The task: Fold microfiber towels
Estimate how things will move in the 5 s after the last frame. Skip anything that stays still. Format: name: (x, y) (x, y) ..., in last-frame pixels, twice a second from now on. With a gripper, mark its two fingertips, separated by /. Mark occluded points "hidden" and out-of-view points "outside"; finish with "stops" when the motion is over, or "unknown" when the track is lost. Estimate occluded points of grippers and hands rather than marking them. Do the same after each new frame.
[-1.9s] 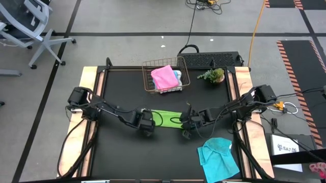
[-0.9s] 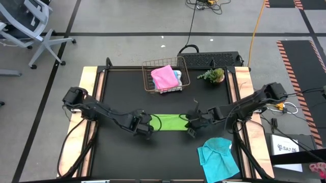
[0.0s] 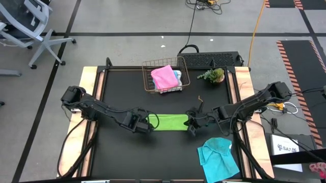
green microfiber towel: (165, 122) (164, 123) (164, 123) (164, 123) (164, 123) (164, 122) (168, 122) (175, 122) (175, 120) (168, 119) (157, 122)
left gripper: (139, 119)/(143, 115) (138, 123)/(143, 114) (138, 124)/(143, 114) (139, 120)/(146, 114) (139, 120)/(147, 114) (139, 120)/(147, 114) (139, 120)/(147, 114) (139, 120)/(147, 114) (127, 118)/(135, 112) (121, 119)/(130, 113) (118, 121)/(126, 114)
right gripper: (187, 119)/(188, 114) (190, 122)/(187, 113) (191, 116)/(187, 109) (189, 118)/(183, 112) (187, 118)/(182, 113) (186, 116)/(184, 114) (190, 117)/(188, 115) (195, 114)/(194, 113) (194, 111)/(193, 110) (178, 109)/(177, 107) (158, 112)/(156, 111)

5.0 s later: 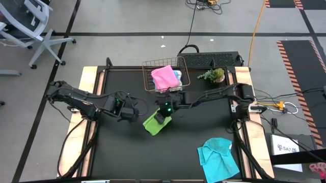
green microfiber towel: (157, 122) (152, 126) (151, 126) (150, 127) (150, 127) (150, 127) (150, 127) (150, 128) (146, 130) stops
left gripper: (118, 121)/(126, 114) (117, 121)/(125, 115) (117, 121)/(125, 115) (117, 121)/(125, 115) (117, 121)/(125, 115) (118, 122)/(127, 115) (126, 126)/(133, 118) (137, 133)/(142, 124) (134, 130)/(140, 125) (129, 131)/(135, 125) (135, 134)/(140, 128)
right gripper: (158, 112)/(156, 111) (152, 117)/(150, 115) (151, 117)/(150, 115) (151, 117)/(149, 115) (151, 117)/(149, 115) (153, 119)/(150, 114) (161, 122)/(157, 115) (169, 120)/(166, 112) (170, 123)/(164, 118) (172, 125)/(165, 121) (175, 129)/(168, 128)

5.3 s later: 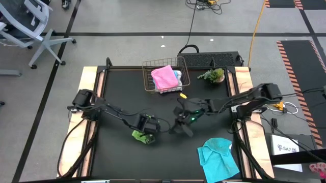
green microfiber towel: (146, 131) (154, 128) (160, 125) (160, 125) (163, 125) (170, 125) stops
left gripper: (140, 136)/(143, 130) (144, 127)/(149, 123) (146, 119)/(151, 116) (132, 115)/(139, 111) (124, 114)/(132, 108) (127, 115)/(136, 109) (142, 119)/(150, 112) (142, 124)/(150, 117) (143, 130)/(151, 122) stops
right gripper: (177, 132)/(169, 132) (180, 129)/(173, 129) (181, 127)/(174, 126) (173, 128)/(167, 127) (171, 128)/(167, 127) (178, 128)/(174, 126) (181, 127)/(175, 123) (182, 128)/(177, 123) (183, 128)/(179, 122) (182, 129)/(179, 123) (180, 130)/(176, 125)

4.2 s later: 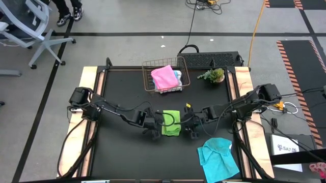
green microfiber towel: (171, 123) (171, 123) (170, 123) (170, 124) (168, 128) stops
right gripper: (184, 128)/(180, 122) (181, 129)/(178, 124) (178, 130)/(175, 126) (176, 131)/(173, 129) (173, 133)/(171, 131) (172, 132)/(170, 130) (175, 128)/(173, 125) (176, 125)/(173, 120) (179, 127)/(176, 121) (178, 132)/(175, 129) (177, 135)/(174, 133)

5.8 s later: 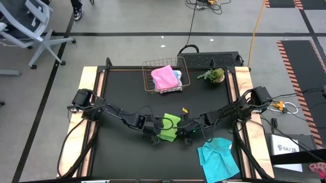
green microfiber towel: (169, 128) (169, 127) (169, 127) (169, 127) (166, 128) (165, 129) (165, 129) (165, 128) (166, 127) (165, 127) (164, 122)
left gripper: (143, 137)/(151, 129) (142, 137)/(150, 129) (140, 136)/(149, 128) (140, 135)/(149, 127) (140, 133)/(149, 126) (149, 120)/(157, 115) (153, 122)/(160, 116) (156, 122)/(160, 117) (158, 119)/(161, 117) (159, 118)/(161, 117) (159, 114)/(160, 113)
right gripper: (178, 135)/(175, 133) (179, 134)/(176, 131) (183, 125)/(178, 120) (181, 123)/(177, 120) (178, 124)/(174, 121) (178, 124)/(173, 121) (177, 124)/(173, 121) (176, 123)/(173, 121) (175, 121)/(173, 120) (174, 120)/(173, 119) (174, 117)/(172, 116)

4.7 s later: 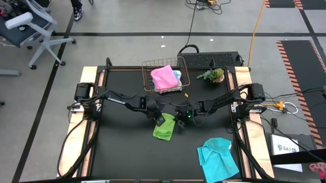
green microfiber towel: (165, 127) (164, 119) (166, 97) (158, 84) (153, 74) (157, 80) (165, 79) (168, 79) (170, 81) stops
left gripper: (159, 118)/(160, 116) (159, 112)/(160, 110) (159, 94)/(161, 92) (152, 81)/(154, 80) (147, 72)/(149, 71) (153, 75)/(154, 73) (159, 74)/(161, 73) (157, 74)/(163, 70) (139, 75)/(146, 68) (131, 93)/(139, 87) (124, 112)/(132, 106)
right gripper: (174, 120)/(173, 119) (174, 115)/(172, 114) (169, 97)/(168, 95) (163, 86)/(162, 85) (159, 78)/(158, 77) (164, 81)/(162, 79) (175, 81)/(174, 79) (179, 81)/(177, 79) (180, 84)/(179, 80) (179, 83)/(177, 78) (177, 82)/(176, 75)

